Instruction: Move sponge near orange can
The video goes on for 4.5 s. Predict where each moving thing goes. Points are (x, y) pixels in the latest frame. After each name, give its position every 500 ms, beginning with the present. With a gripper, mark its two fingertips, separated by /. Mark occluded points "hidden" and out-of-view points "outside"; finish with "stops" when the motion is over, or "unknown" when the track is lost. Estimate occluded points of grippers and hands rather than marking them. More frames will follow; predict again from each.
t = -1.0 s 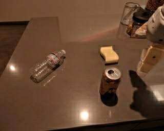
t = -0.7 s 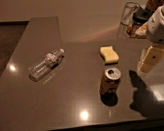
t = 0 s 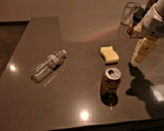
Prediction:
yellow sponge: (109, 55) (109, 55) (109, 55) (109, 55) (108, 56) (105, 58) (103, 63) (101, 70) (100, 72) (100, 72)
orange can: (110, 82) (110, 82) (110, 82) (110, 82) (110, 82) (110, 82) (111, 83) (112, 85) (113, 86) (113, 86)
robot gripper: (134, 65)/(133, 59) (126, 63)/(126, 58) (120, 64)/(119, 60) (113, 66)/(113, 63) (110, 68)/(109, 64) (108, 69)/(107, 65) (109, 73)/(106, 68) (111, 78)/(106, 72) (112, 80)/(105, 73) (113, 81)/(104, 72)

